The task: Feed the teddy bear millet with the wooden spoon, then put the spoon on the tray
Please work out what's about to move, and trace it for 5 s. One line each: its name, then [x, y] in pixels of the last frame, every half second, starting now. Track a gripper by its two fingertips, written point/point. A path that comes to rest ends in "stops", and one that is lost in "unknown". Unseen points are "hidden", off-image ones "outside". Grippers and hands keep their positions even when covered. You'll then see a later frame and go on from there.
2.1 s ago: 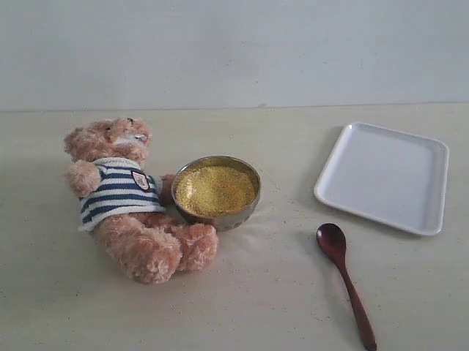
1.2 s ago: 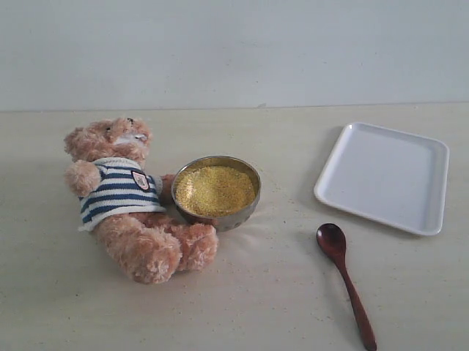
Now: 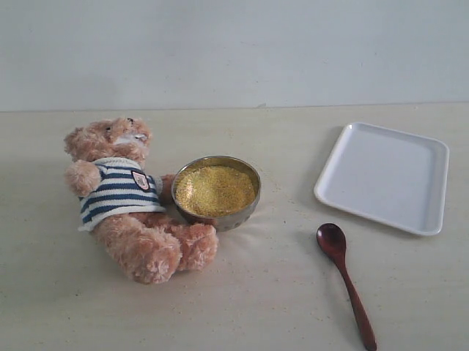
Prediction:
dark wooden spoon: [345, 279] [345, 279] [345, 279] [345, 279] [345, 279] [345, 279] [345, 279] [346, 279] [346, 272] [334, 231] [329, 179]
robot's right gripper: outside [393, 268]/[394, 267] [326, 286]/[327, 285] [357, 291]/[358, 290] [379, 300]/[384, 297] [362, 305]/[398, 290] [345, 311]/[378, 295] [341, 308]/[375, 294] [354, 309]/[365, 306] [348, 285]/[359, 279] [349, 201]/[361, 196]

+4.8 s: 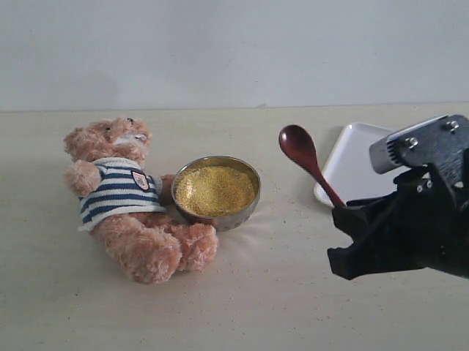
dark wooden spoon: [323, 183] [338, 172] [354, 162] [362, 156] [361, 155] [362, 151] [364, 137] [364, 136] [364, 134] [363, 132] [349, 125]
teddy bear in striped sweater: [133, 202] [133, 202] [133, 202] [133, 202] [133, 202] [133, 202] [133, 202] [133, 202] [133, 202] [133, 200] [126, 193]
robot's left gripper: outside outside outside outside outside [9, 173]/[65, 148] [73, 180]/[111, 167] [60, 183]/[115, 177] [76, 199]/[128, 188] [96, 204]/[144, 193] [118, 208]/[138, 202]
robot's right gripper: [335, 220]/[347, 214] [369, 202]/[381, 197] [372, 202]/[385, 197] [372, 202]/[385, 197] [372, 202]/[385, 197] [373, 198]/[385, 192] [374, 185]/[387, 180] [374, 184]/[387, 178] [374, 183]/[387, 177] [374, 181]/[388, 175] [368, 185]/[381, 177]

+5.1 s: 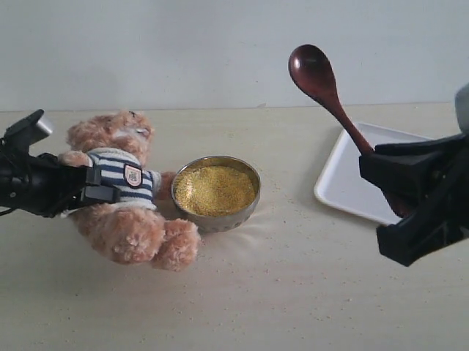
dark wooden spoon: [345, 123] [297, 165] [286, 165] [268, 178] [268, 185] [268, 193] [261, 196] [226, 183] [192, 170] [195, 159] [204, 146]
teddy bear in striped sweater: [125, 192] [79, 193] [54, 240] [54, 241] [54, 241] [54, 241] [58, 242] [81, 246] [104, 251] [124, 232] [124, 231]
robot's left gripper: [110, 200]/[130, 195] [61, 184]/[84, 186] [28, 228]/[54, 234] [27, 231]/[53, 236] [27, 231]/[53, 236] [27, 230]/[53, 235] [29, 229]/[55, 233] [49, 234]/[74, 236] [81, 251]/[101, 253] [114, 229]/[128, 227] [114, 227]/[128, 225]
robot's right gripper: [362, 171]/[375, 162] [318, 192]/[327, 182] [300, 178]/[306, 169] [281, 186]/[283, 175] [278, 195]/[280, 184] [260, 205]/[264, 195] [271, 203]/[277, 195] [241, 176]/[248, 168] [202, 189]/[209, 179] [227, 180]/[233, 169] [232, 166]/[234, 152]

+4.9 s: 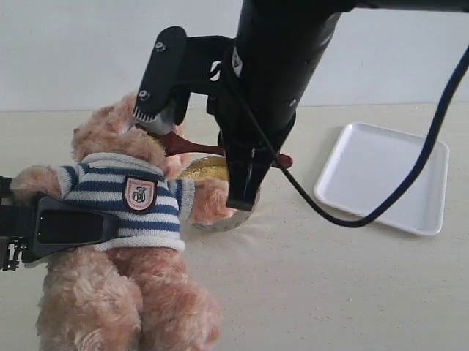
dark wooden spoon: [205, 149] [199, 135] hidden hidden [240, 82] [261, 137] [265, 159] [265, 174] [265, 189] [263, 195] [259, 191]
teddy bear in striped sweater: [124, 231] [124, 230] [123, 229] [123, 230] [122, 230] [97, 232] [92, 233] stops
robot's left gripper: [114, 227]/[128, 225] [114, 226]/[128, 224] [113, 225]/[127, 223] [113, 225]/[127, 223] [113, 227]/[127, 226] [85, 235]/[103, 233] [72, 233]/[89, 229] [74, 237]/[91, 233] stops
robot's right gripper: [239, 168]/[241, 155] [231, 142]/[229, 127] [227, 126]/[226, 110] [227, 125]/[228, 108] [276, 101]/[279, 85] [295, 147]/[297, 135] [292, 170]/[292, 159] [298, 180]/[297, 169] [291, 195]/[290, 184] [286, 203]/[286, 191] [275, 202]/[276, 191]

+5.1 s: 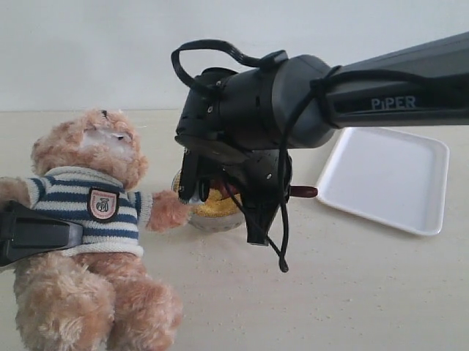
dark wooden spoon: [258, 189] [259, 185] [251, 159] [207, 162] [173, 161] [180, 148] hidden hidden hidden [261, 174] [258, 180]
teddy bear in striped sweater: [89, 235] [89, 235] [93, 241] [95, 245] [98, 249] [102, 248] [102, 246] [99, 244] [91, 239] [84, 234] [80, 232]
robot's left gripper: [73, 236]/[90, 233] [73, 236]/[90, 233] [76, 244]/[92, 240] [77, 255]/[93, 251] [86, 254]/[100, 250] [92, 251]/[103, 247] [94, 249]/[104, 246] [94, 246]/[104, 243] [66, 238]/[83, 233] stops
robot's right gripper: [279, 200]/[280, 189] [281, 205]/[285, 196] [275, 180]/[280, 171] [224, 191]/[230, 179] [204, 188]/[209, 176] [217, 166]/[218, 152] [197, 122]/[194, 106] [226, 111]/[225, 96] [299, 161]/[298, 150] [290, 178]/[288, 167] [285, 188]/[283, 178]

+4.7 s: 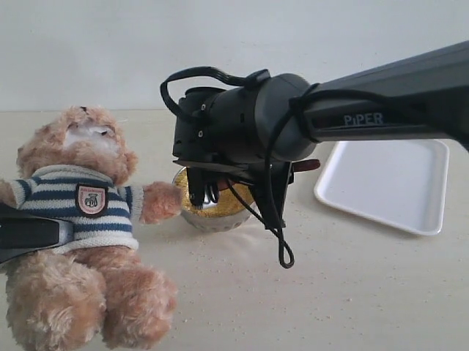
dark wooden spoon: [261, 174] [256, 184] [250, 194] [246, 203] [243, 193] [233, 165] [210, 147] [181, 142] [152, 138] [154, 145] [156, 149]
teddy bear in striped sweater: [81, 232] [80, 232] [80, 232] [80, 232] [81, 231] [84, 232] [88, 233] [90, 234] stops
robot's left gripper: [65, 237]/[80, 231] [67, 237]/[81, 231] [66, 237]/[81, 231] [66, 237]/[81, 231] [67, 237]/[81, 231] [72, 238]/[84, 232] [71, 245]/[84, 239] [65, 244]/[80, 238] [75, 244]/[88, 236] [85, 239]/[94, 231] [85, 237]/[94, 229]
robot's right gripper: [286, 177]/[284, 167] [277, 194]/[276, 183] [267, 203]/[268, 192] [267, 217]/[268, 207] [275, 212]/[277, 202] [249, 178]/[253, 168] [242, 161]/[247, 153] [214, 147]/[220, 140] [180, 167]/[186, 158] [183, 178]/[189, 169] [192, 164]/[194, 151]

